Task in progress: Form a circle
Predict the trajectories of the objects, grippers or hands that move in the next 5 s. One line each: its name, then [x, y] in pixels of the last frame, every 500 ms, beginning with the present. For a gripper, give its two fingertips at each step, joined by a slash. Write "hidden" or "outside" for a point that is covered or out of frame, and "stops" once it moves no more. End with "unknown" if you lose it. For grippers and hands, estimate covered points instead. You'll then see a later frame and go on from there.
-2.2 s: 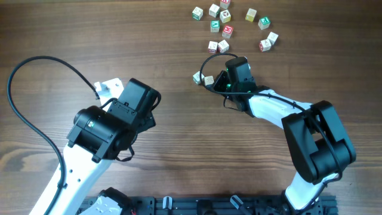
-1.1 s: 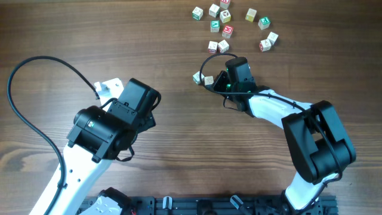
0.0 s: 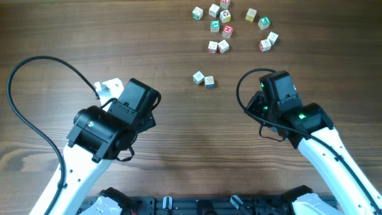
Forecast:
red letter M block: [227, 32] [227, 32] [227, 32] [227, 32] [227, 32] [227, 32] hidden hidden hidden [247, 57] [223, 82]
robot's right gripper: [253, 107]/[254, 107] [252, 113]/[252, 113] [238, 86]/[254, 93] [237, 52]/[255, 59] [230, 25]/[246, 30] [226, 22]/[240, 26] [223, 30]/[233, 33] [228, 31]/[235, 33] [250, 23]/[258, 25] [243, 54]/[251, 56] [204, 83]/[213, 84]

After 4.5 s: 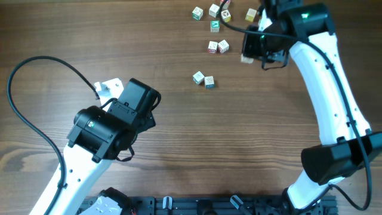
red letter M block: [247, 57] [223, 82] [199, 105] hidden hidden hidden [196, 96] stops
robot's right gripper: [243, 54]/[251, 56] [204, 83]/[213, 84] [194, 102]/[203, 103] [194, 99]/[201, 100] [195, 95]/[203, 97] [191, 94]/[200, 97] [190, 90]/[205, 95] [223, 73]/[227, 76] [223, 80]/[223, 80] [219, 82]/[219, 82] [217, 82]/[217, 82]

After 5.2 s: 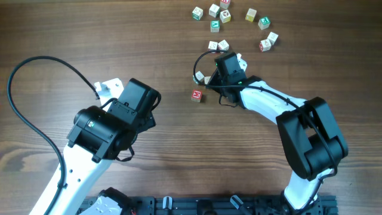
robot's right gripper: [216, 82]/[217, 82] [216, 82]/[217, 82] [216, 82]/[216, 82] [216, 82]/[216, 82] [225, 94]/[225, 94] [204, 112]/[205, 113] [192, 103]/[210, 111] [190, 93]/[207, 99] [186, 86]/[206, 91] [189, 91]/[207, 95] [190, 96]/[205, 99]

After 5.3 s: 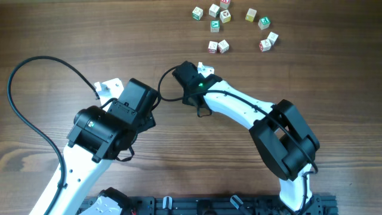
robot's right gripper: [192, 96]/[204, 98] [194, 96]/[201, 98] [196, 92]/[204, 94] [195, 91]/[202, 93] [194, 91]/[202, 93] [192, 90]/[203, 93] [188, 93]/[206, 96] [201, 88]/[203, 88] [182, 85]/[183, 85] [188, 82]/[188, 82] [190, 84]/[190, 84]

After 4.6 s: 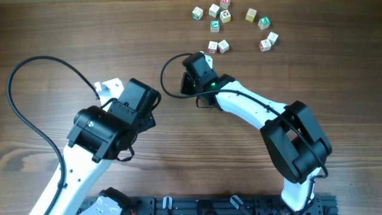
robot's right gripper: [188, 83]/[188, 83] [190, 84]/[190, 84] [192, 84]/[192, 84] [193, 84]/[193, 84] [188, 79]/[188, 79] [211, 82]/[211, 82] [224, 75]/[224, 75] [221, 80]/[221, 80] [218, 82]/[219, 82] stops

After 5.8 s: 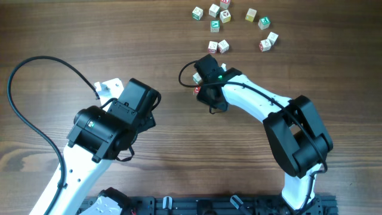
robot's right gripper: [210, 100]/[210, 100] [205, 97]/[205, 97] [189, 99]/[209, 103] [187, 91]/[204, 96] [189, 92]/[203, 96] [192, 92]/[200, 95] stops

